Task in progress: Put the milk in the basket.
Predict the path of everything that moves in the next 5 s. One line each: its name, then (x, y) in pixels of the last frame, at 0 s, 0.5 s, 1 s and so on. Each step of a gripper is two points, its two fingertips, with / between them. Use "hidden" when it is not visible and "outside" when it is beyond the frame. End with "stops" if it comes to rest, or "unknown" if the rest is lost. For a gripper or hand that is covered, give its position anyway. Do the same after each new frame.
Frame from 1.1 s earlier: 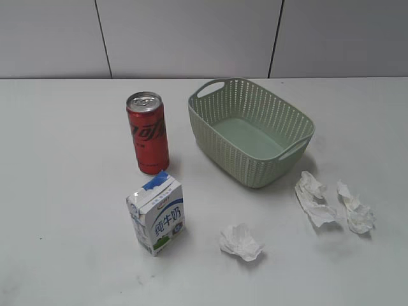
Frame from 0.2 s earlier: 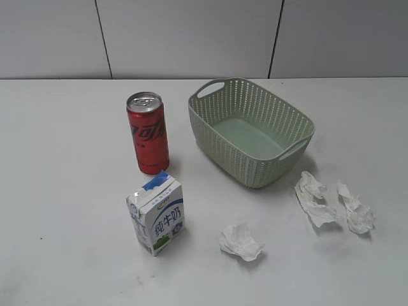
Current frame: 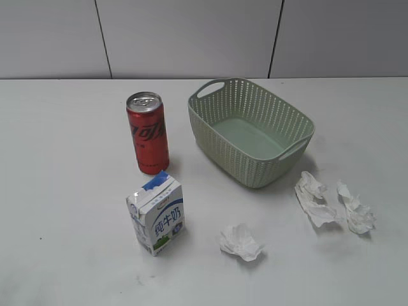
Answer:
white and blue milk carton: (156, 214) (156, 214) (156, 214) (175, 150) (195, 87) (219, 63) (252, 89) (256, 122) (257, 127) stops
robot's left gripper: outside outside (122, 134)/(144, 165) (143, 198)/(163, 227) (151, 172)/(164, 188) (206, 8)/(224, 22) (245, 77)/(259, 89) (245, 111)/(262, 124) (242, 64)/(271, 85) (149, 7)/(180, 25) outside

